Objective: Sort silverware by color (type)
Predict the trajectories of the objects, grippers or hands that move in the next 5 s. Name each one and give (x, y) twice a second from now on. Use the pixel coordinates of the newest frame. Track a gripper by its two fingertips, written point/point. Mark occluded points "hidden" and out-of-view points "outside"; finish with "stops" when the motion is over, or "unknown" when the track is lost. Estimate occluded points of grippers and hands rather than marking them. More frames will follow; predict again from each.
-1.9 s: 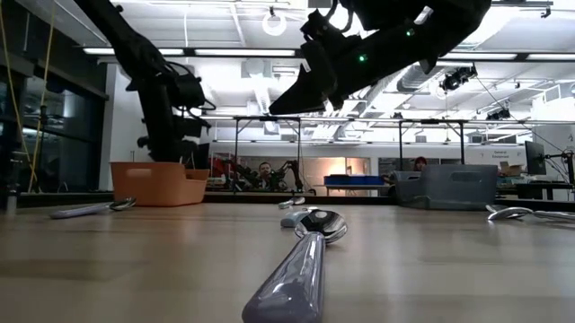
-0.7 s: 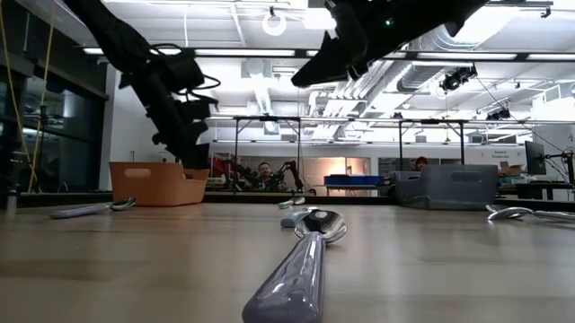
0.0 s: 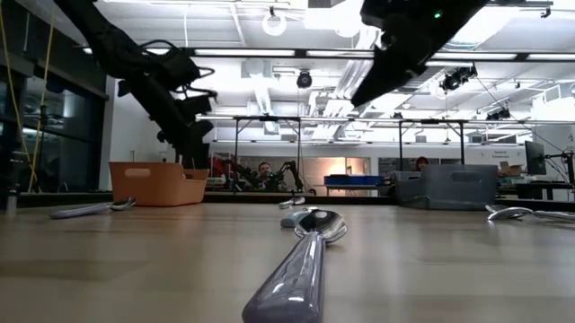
purple-handled spoon: (541, 215) (541, 215) (541, 215) (541, 215) (541, 215) (541, 215) (541, 215) (541, 215) (541, 215) (532, 214) (491, 170)
robot's left gripper: (207, 159)/(207, 159) (217, 124)/(217, 124) (217, 103)/(217, 103) (213, 93)/(213, 93) (211, 97)/(211, 97) (211, 99)/(211, 99) stops
robot's right gripper: (353, 104)/(353, 104) (386, 124)/(386, 124) (394, 137)/(394, 137) (468, 124)/(468, 124) (522, 154)/(526, 156) (556, 202)/(554, 199) (559, 218)/(554, 214) (554, 221)/(551, 217) (555, 225)/(551, 221) (550, 222)/(549, 221) (495, 171)/(495, 171)

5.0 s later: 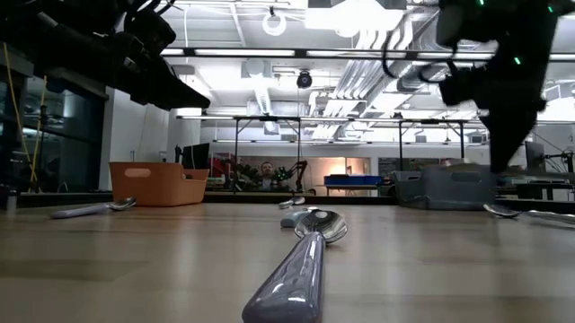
purple-handled spoon: (491, 170) (522, 202) (521, 242) (519, 250) (512, 250) (504, 250) (495, 250) (492, 251) (488, 252) stops
robot's right gripper: (495, 171)/(495, 171) (543, 69)/(543, 70) outside (558, 73)/(549, 92) (573, 235)/(525, 229) (548, 234)/(522, 232) (545, 222)/(503, 219) (543, 254)/(512, 247) (516, 209)/(516, 209) (524, 126)/(524, 126) (498, 193)/(473, 192)

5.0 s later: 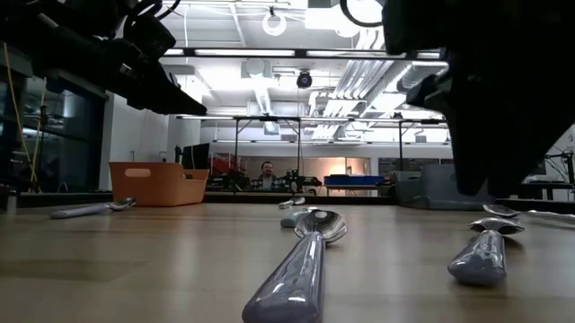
purple-handled spoon: (485, 253) (484, 253) (473, 244) (461, 235) (461, 235) (461, 234) (464, 234) (460, 242) (458, 246) (472, 241) (477, 235)
robot's right gripper: (498, 193)/(473, 192) (509, 239)/(477, 234) (515, 245)/(510, 244) (504, 207)/(504, 207) (539, 192)/(534, 192) (508, 251)/(496, 248) (518, 213)/(518, 213) outside (508, 212)/(481, 211) (526, 238)/(510, 236) (528, 254)/(526, 254)

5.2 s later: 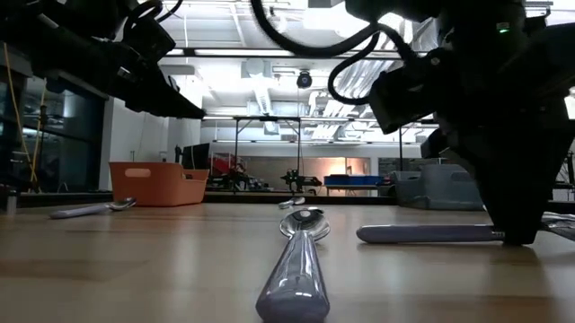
purple-handled spoon: (474, 233) (490, 199) (508, 244) (508, 244) (494, 241) (479, 228) (521, 133) (555, 218) (555, 235) stops
robot's right gripper: (524, 243)/(523, 243) outside outside outside (568, 254)/(561, 253) (552, 249)/(551, 249) outside outside outside outside outside

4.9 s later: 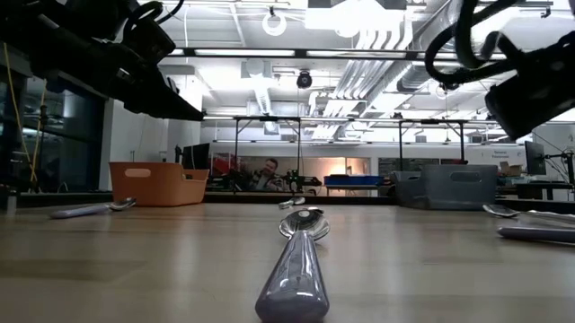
robot's left gripper: (202, 117)/(202, 117) (202, 117)/(202, 117) (202, 117)/(202, 117) (202, 117)/(202, 117) (202, 117)/(202, 117) (202, 117)/(202, 117) (201, 116)/(201, 116) (199, 114)/(199, 114) (201, 114)/(201, 114) (209, 117)/(209, 117) (213, 126)/(213, 126)
robot's right gripper: outside outside outside outside outside outside outside (441, 112)/(441, 112) (298, 139)/(298, 139) (293, 131)/(293, 131) (310, 148)/(312, 148)

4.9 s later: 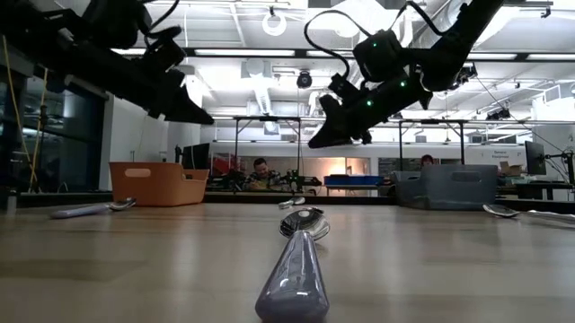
silver metal spoon: (292, 203) (292, 203) (292, 203) (292, 203) (292, 203) (294, 203) (296, 203) (306, 190) (316, 177) (330, 157) (351, 118)
robot's left gripper: (213, 121)/(213, 121) (220, 144)/(220, 144) (222, 143)/(222, 143) (219, 147)/(219, 147) (219, 148)/(219, 148) (217, 150)/(217, 150) (217, 151)/(217, 151) (215, 154)/(215, 154) (214, 155)/(214, 155) (213, 157)/(213, 157) (208, 163)/(208, 163)
robot's right gripper: (309, 145)/(310, 145) (308, 150)/(315, 154) (292, 139)/(305, 145) (287, 178)/(301, 181) (290, 197)/(305, 199) (295, 196)/(308, 198) (291, 202)/(305, 205) (309, 205)/(320, 206) (318, 205)/(318, 205) (334, 148)/(334, 148) (354, 116)/(354, 116)

